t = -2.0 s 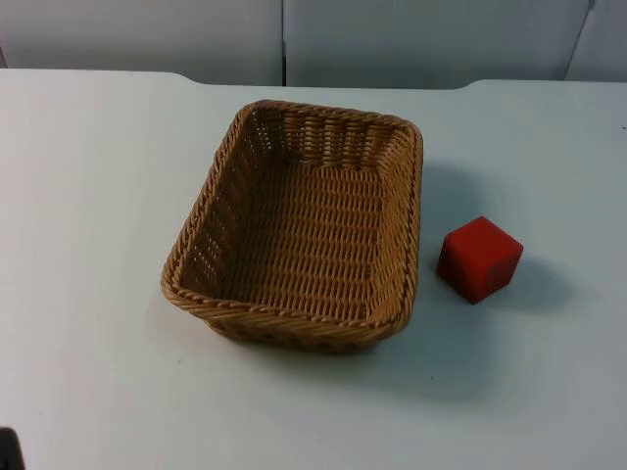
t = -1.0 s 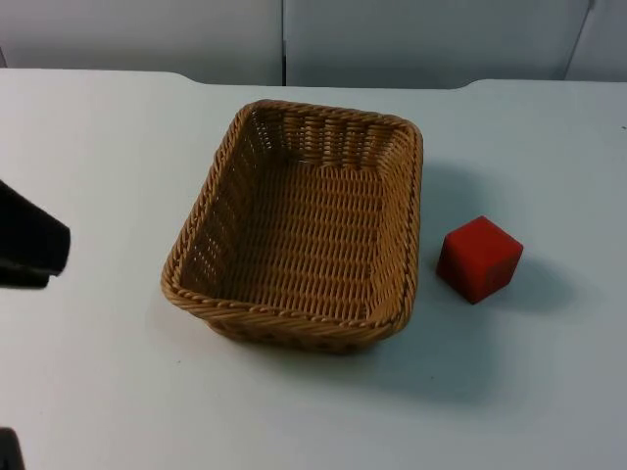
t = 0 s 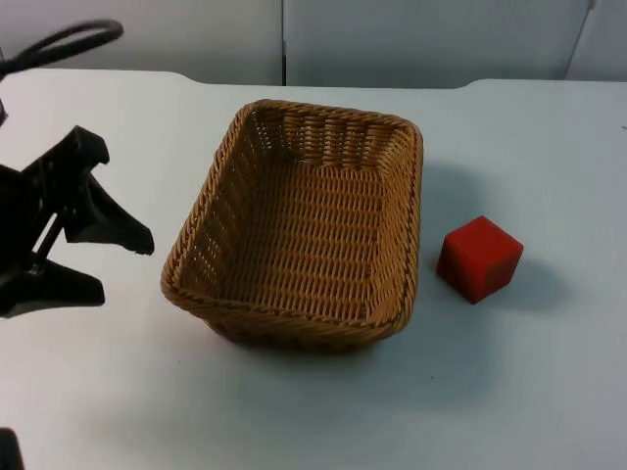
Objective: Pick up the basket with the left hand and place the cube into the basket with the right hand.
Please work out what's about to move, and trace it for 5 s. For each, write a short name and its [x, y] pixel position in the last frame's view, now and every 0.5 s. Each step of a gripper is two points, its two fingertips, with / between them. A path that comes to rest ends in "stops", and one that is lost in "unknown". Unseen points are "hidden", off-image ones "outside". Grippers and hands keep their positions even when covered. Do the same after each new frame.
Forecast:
brown wicker basket: [299, 225] [299, 225] [300, 224] [287, 201] [291, 179] [294, 140] [282, 133] [266, 128] stops
robot's left gripper: [107, 296]/[149, 254] [155, 300]/[197, 264] [180, 314]/[223, 282] [181, 275]/[193, 265] [188, 250]/[199, 239] [179, 199]/[190, 187] [156, 200]/[167, 188] stops

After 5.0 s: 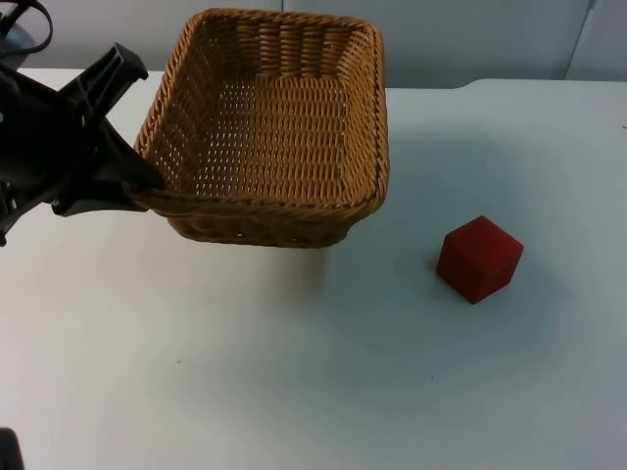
robot's right gripper: outside outside outside outside outside outside [576, 197]/[604, 179] [518, 195]/[568, 163] [484, 258]/[533, 228] [460, 249]/[519, 211] [461, 240]/[520, 204]

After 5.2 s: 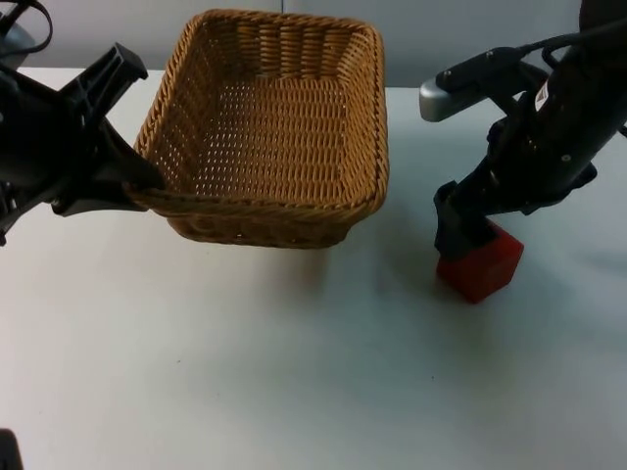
brown wicker basket: [266, 128] [266, 128] [266, 128] [266, 128] [266, 128] [266, 132] [266, 144] stops
red cube: [480, 259] [480, 259] [473, 230] [450, 157] [402, 12] [305, 41] [246, 127] [241, 123] [236, 118] stops
robot's right gripper: [450, 250]/[508, 215] [441, 276]/[497, 246] [442, 273]/[478, 259] [431, 114]/[469, 101] [369, 11]/outside [269, 57]/[308, 41] [261, 74]/[328, 43] outside outside outside outside

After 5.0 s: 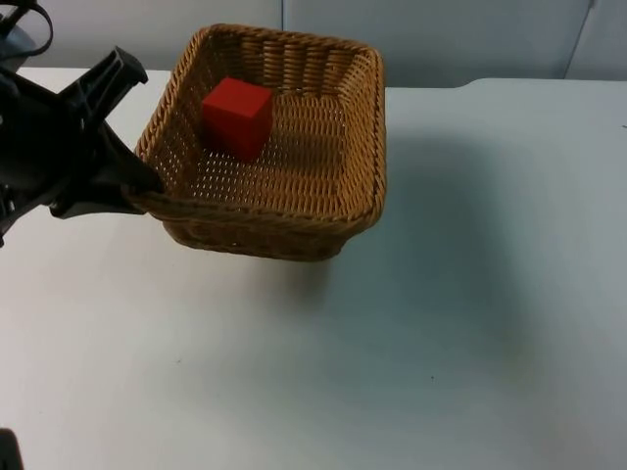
brown wicker basket: [266, 141] [280, 177] [293, 213] [318, 190] [313, 193] stops
red cube: [236, 118] [266, 162] [296, 205] [321, 184] stops
robot's left gripper: [151, 201]/[163, 189] [163, 211]/[176, 203] [177, 280]/[190, 267] [188, 235]/[228, 195] [178, 149]/[193, 134] [189, 150]/[191, 148] outside outside stops

